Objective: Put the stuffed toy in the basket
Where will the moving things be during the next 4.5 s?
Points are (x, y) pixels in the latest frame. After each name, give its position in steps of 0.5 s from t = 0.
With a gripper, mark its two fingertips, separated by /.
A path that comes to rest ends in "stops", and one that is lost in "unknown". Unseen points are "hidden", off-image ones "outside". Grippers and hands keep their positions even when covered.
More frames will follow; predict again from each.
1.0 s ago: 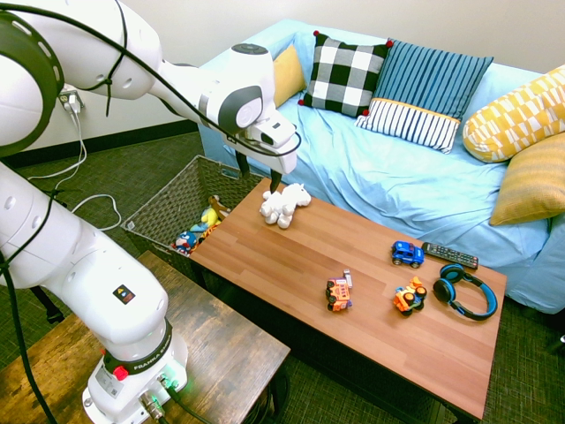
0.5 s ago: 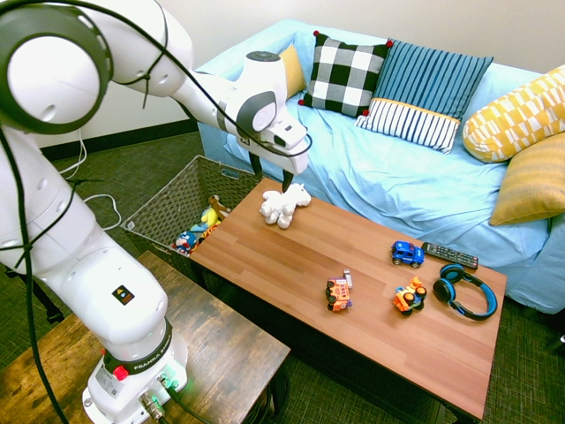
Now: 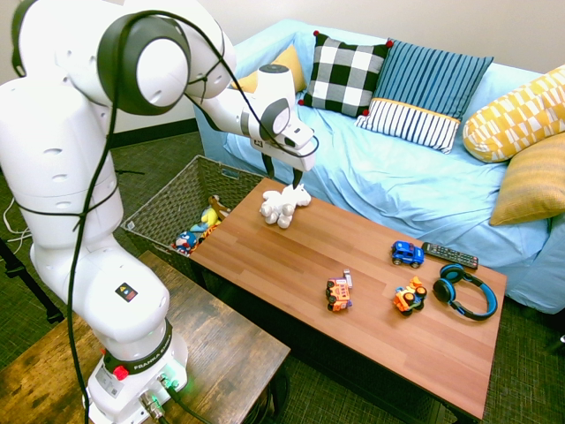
white stuffed animal: (284, 204) (284, 204) (284, 204) (284, 204) (285, 205) (276, 198) (238, 180) (209, 189) (210, 195) (212, 202)
gripper: (295, 188)/(275, 178) (299, 197)/(281, 187) (298, 201)/(281, 192) (300, 206)/(283, 197) (297, 208)/(286, 202) (287, 198)/(283, 196) (247, 177)/(244, 176) (217, 184)/(214, 184) stops

